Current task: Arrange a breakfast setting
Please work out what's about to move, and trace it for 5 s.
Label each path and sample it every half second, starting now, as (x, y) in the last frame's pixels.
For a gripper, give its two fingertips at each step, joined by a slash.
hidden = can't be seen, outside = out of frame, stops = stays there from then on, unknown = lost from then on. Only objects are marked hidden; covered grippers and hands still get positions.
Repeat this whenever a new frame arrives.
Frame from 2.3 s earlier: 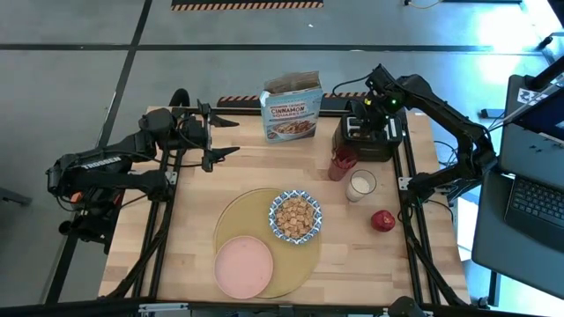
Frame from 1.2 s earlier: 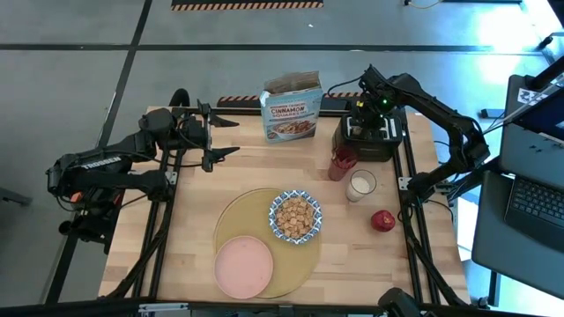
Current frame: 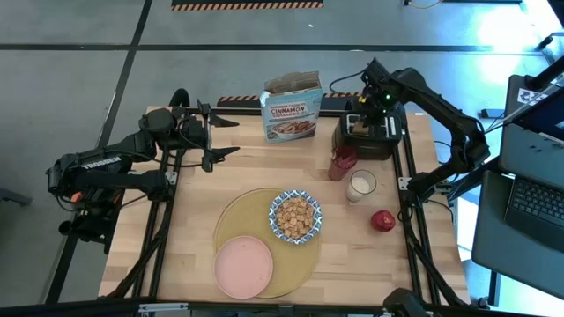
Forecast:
slice of toast: (365, 129) (363, 112) (338, 129) (293, 166) (266, 152) (259, 151) (249, 149) (249, 151) (249, 154) (245, 179) (239, 209)
robot's left gripper: (239, 125)/(240, 147) (239, 125)/(240, 147) (239, 125)/(240, 147) (240, 130)/(239, 152) (246, 138)/(245, 162) (247, 142)/(245, 166) (246, 145)/(247, 165) (246, 153)/(246, 159) (247, 153)/(247, 155) (247, 150)/(247, 151) (246, 173)/(246, 174)
robot's right gripper: (363, 123)/(363, 123) (370, 103)/(370, 103) (345, 122)/(345, 122) (297, 167)/(297, 166) (280, 148)/(280, 148) (273, 149)/(273, 148) (263, 147)/(263, 147) (263, 149)/(263, 149) (260, 154)/(260, 151) (270, 159)/(267, 147) (303, 169)/(297, 158)

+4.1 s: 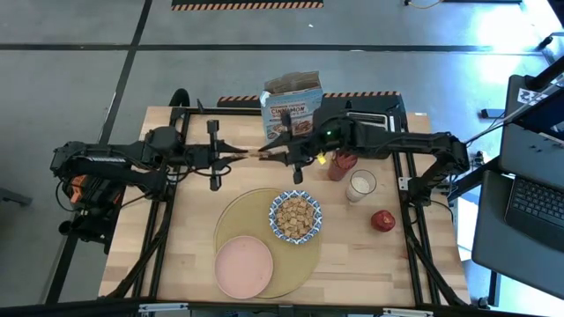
slice of toast: (249, 154) (244, 185) (238, 215) (233, 246) (239, 265) (245, 275) (253, 270) (255, 267) (253, 270) (251, 275) (251, 281)
robot's left gripper: (247, 154)/(247, 155) (247, 148)/(247, 149) (247, 179)/(247, 180) (226, 240)/(225, 241) (237, 261)/(236, 261) (241, 270)/(239, 270) (255, 257)/(254, 258) (241, 243)/(240, 244) (244, 266)/(243, 266) (247, 272)/(246, 273) (246, 281)/(244, 284)
robot's right gripper: (260, 156)/(259, 151) (277, 158)/(274, 145) (305, 171)/(299, 160) (309, 158)/(305, 147) (311, 158)/(306, 148) (315, 158)/(311, 147) (317, 158)/(312, 148) stops

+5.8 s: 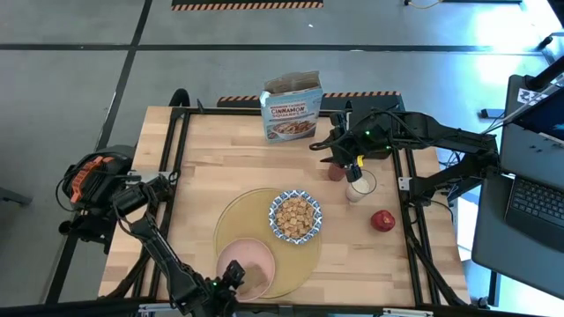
red apple: (382, 221) (382, 221) (382, 221) (382, 221) (382, 221) (382, 221) (380, 222) (379, 224) (377, 226) (376, 228) (348, 232)
robot's left gripper: (243, 282)/(237, 291) (243, 262)/(238, 271) (252, 231)/(250, 241) (271, 208)/(269, 219) (257, 180)/(257, 192) (252, 156)/(255, 168) stops
robot's right gripper: (320, 159)/(317, 147) (325, 161)/(321, 150) (335, 163)/(333, 152) (339, 170)/(340, 159) (359, 198)/(357, 187) (391, 211)/(391, 201) (386, 234)/(385, 215) (380, 232)/(380, 211) (372, 235)/(373, 213) (371, 236)/(372, 218) (365, 244)/(364, 225)

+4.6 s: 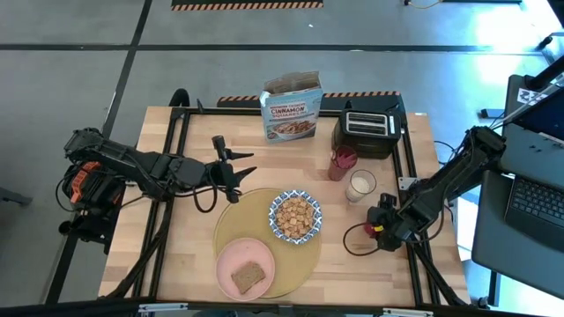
red apple: (375, 228) (342, 233) (308, 238) (280, 242) (267, 238) (262, 232) (259, 241) (259, 249) stops
robot's left gripper: (254, 155)/(257, 166) (254, 155)/(257, 166) (251, 152)/(253, 163) (238, 153)/(241, 164) (237, 161)/(239, 172) (228, 202)/(227, 213) (225, 224)/(224, 234) (229, 228)/(228, 238) (217, 251)/(215, 260) (217, 254)/(213, 263) (225, 257)/(222, 266)
robot's right gripper: (371, 236)/(372, 219) (359, 245)/(358, 227) (313, 249)/(304, 230) (285, 254)/(269, 241) (274, 246)/(258, 234) (262, 232)/(250, 217) (267, 250)/(251, 237) (265, 257)/(250, 245) stops

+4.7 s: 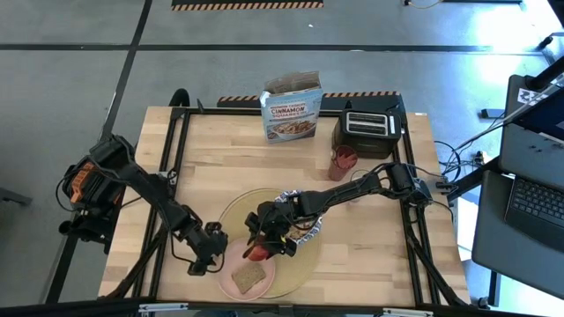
slice of toast: (248, 277) (255, 277) (261, 277) stops
pink plate: (246, 269) (252, 269) (259, 269) stops
robot's left gripper: (218, 255)/(215, 264) (227, 255)/(224, 264) (233, 254)/(229, 264) (233, 250)/(229, 260) (232, 249)/(229, 258) (232, 249)/(228, 258) (240, 236)/(237, 246) (249, 234)/(245, 244) (250, 232)/(248, 242) (253, 242)/(252, 245) (252, 240)/(252, 240)
robot's right gripper: (264, 257)/(248, 246) (266, 257)/(250, 245) (266, 256)/(251, 245) (271, 255)/(255, 245) (271, 257)/(252, 245) (269, 260)/(249, 248) (277, 259)/(256, 247) (289, 263)/(270, 251) (291, 264)/(277, 255) (285, 259)/(281, 253) (284, 261)/(284, 259)

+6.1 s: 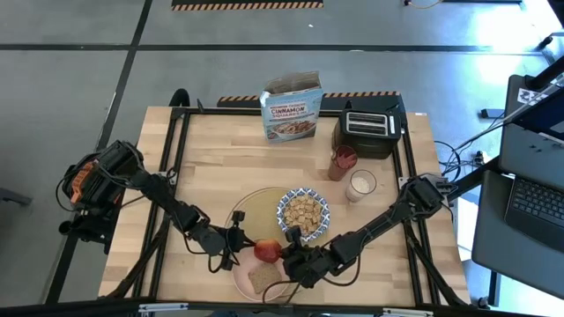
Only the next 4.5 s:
robot's left gripper: (256, 245)/(256, 245) (256, 245)/(256, 245) (254, 248)/(254, 248) (253, 249)/(253, 249) (253, 249)/(253, 249) (253, 247)/(253, 247) (251, 241)/(251, 241) (252, 236)/(252, 236) (270, 218)/(270, 219) (308, 192)/(308, 192)
robot's right gripper: (279, 254)/(279, 252) (273, 254)/(272, 252) (269, 252)/(269, 250) (264, 251)/(264, 249) (261, 252)/(261, 250) (258, 253)/(258, 251) (271, 242)/(270, 240) (322, 212)/(322, 210) (335, 195)/(336, 194) (347, 187)/(349, 186)

